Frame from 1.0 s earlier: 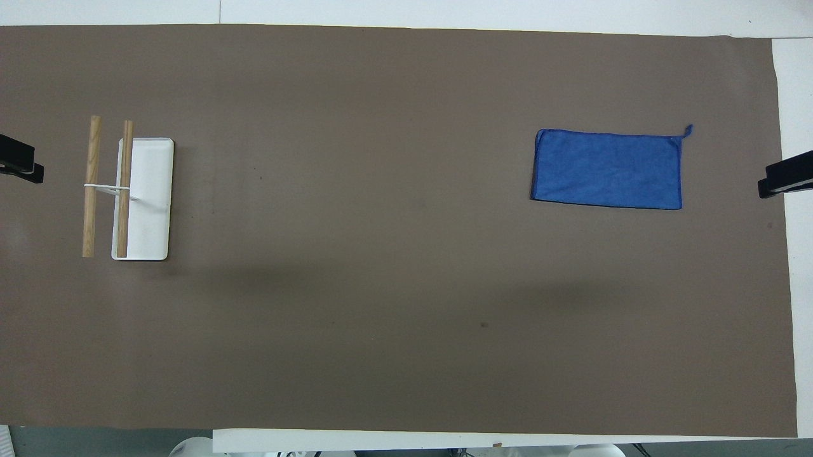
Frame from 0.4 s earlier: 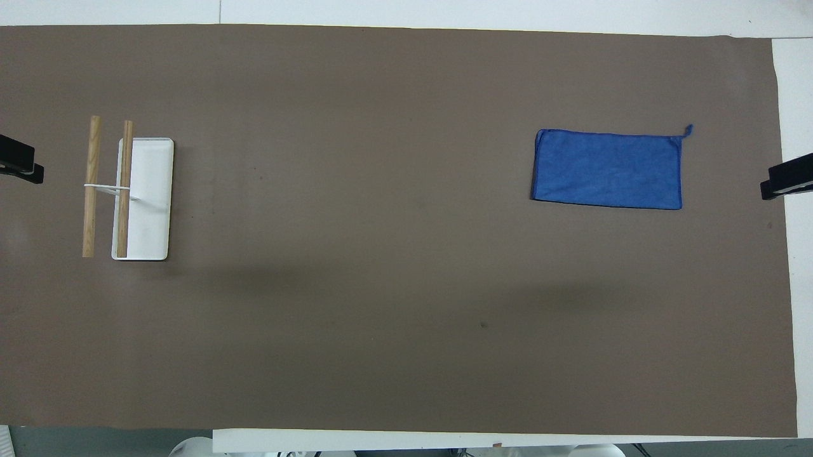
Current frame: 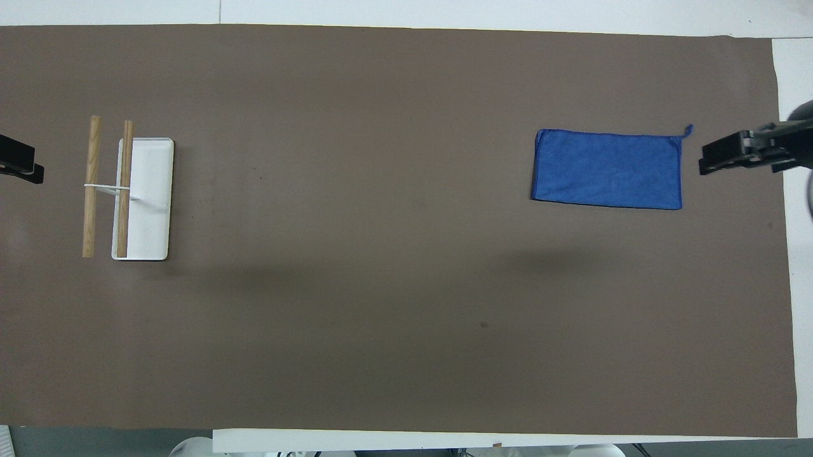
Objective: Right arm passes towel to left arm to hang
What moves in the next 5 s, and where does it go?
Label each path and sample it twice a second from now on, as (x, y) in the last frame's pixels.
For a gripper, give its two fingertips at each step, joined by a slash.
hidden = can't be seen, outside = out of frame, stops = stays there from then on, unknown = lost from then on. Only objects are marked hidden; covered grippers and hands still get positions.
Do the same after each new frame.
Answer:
blue towel: (608, 169) (608, 169) (608, 169) (608, 169) (607, 169) (601, 171) (565, 181) (475, 206) (385, 222) (335, 226) (319, 228)
robot's left gripper: (33, 175)/outside (33, 175)/outside (33, 175)/outside (33, 175)/outside (33, 175)/outside (33, 175)/outside (33, 187)/outside (16, 188)/outside (133, 163)/(99, 219) (240, 178)/(222, 234) (267, 192)/(251, 242)
robot's right gripper: (781, 169)/(712, 171) (655, 158)/(606, 162) (636, 182)/(594, 183) (627, 187)/(591, 190) (624, 190)/(593, 193) (610, 190)/(606, 191) (600, 179)/(597, 179) (488, 202)/(485, 200) (391, 205)/(388, 202) (345, 211)/(344, 207) (336, 216)/(334, 213)

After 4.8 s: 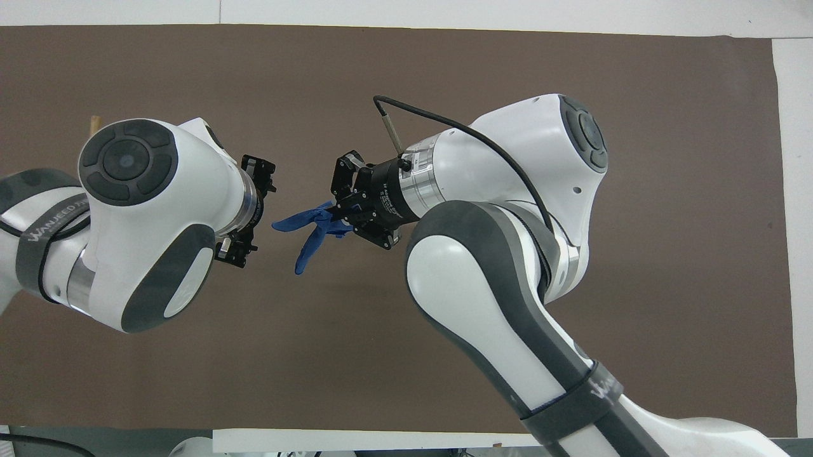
blue towel: (318, 228) (321, 228) (321, 228) (322, 229) (331, 229) (248, 180) (137, 175) (104, 185) (100, 187) (103, 188) (114, 189)
robot's left gripper: (265, 190)/(249, 243) (273, 195)/(260, 237) (288, 202)/(276, 240) (289, 224)/(288, 226) (285, 222)/(285, 223) (190, 156)/(190, 157) (66, 140)/(66, 141) outside outside outside outside
robot's right gripper: (334, 216)/(332, 213) (336, 217)/(334, 213) (337, 217)/(335, 214) (337, 217)/(335, 214) (351, 225)/(336, 205) (492, 171)/(443, 154) (699, 137)/(637, 136) outside/(752, 181) outside/(745, 189) outside/(747, 199) outside/(740, 202)

